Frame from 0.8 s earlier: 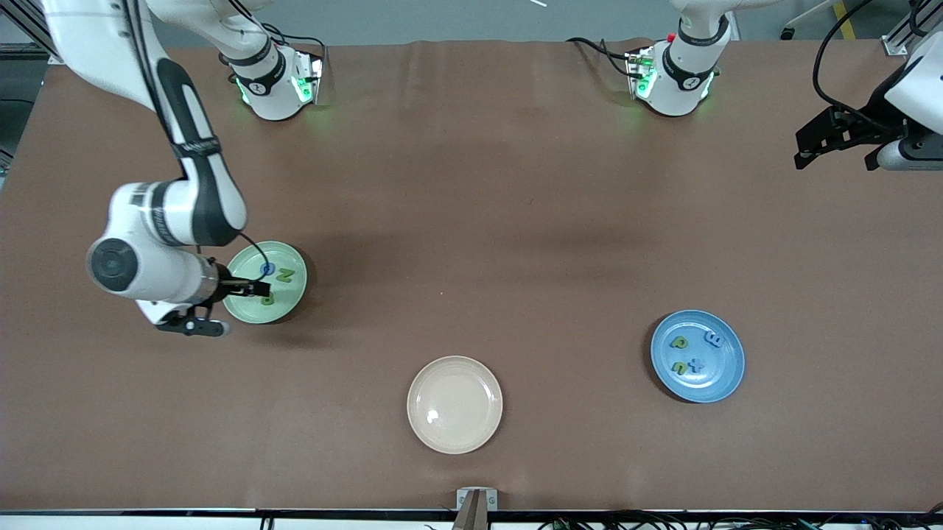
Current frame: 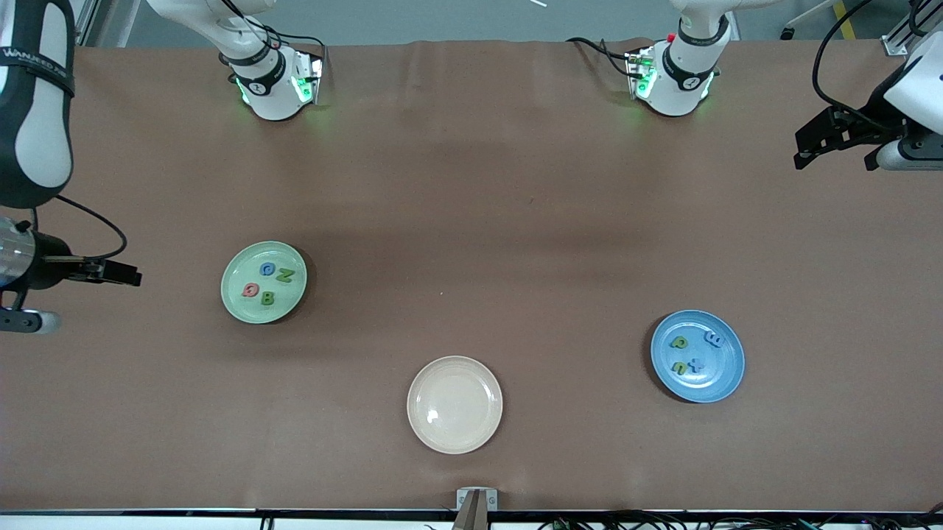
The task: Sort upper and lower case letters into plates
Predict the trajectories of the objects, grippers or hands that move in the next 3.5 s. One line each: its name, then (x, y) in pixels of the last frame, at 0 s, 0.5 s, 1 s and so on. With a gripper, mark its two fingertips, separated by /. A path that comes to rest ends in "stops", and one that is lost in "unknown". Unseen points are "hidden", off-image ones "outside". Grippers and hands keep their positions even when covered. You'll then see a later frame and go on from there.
robot's right gripper: (86, 276)/(138, 280) (83, 280)/(136, 284) (78, 256)/(131, 260) (73, 218)/(126, 220) (80, 185)/(135, 185) (72, 172)/(128, 171) (66, 175)/(122, 174) (66, 191)/(122, 190)

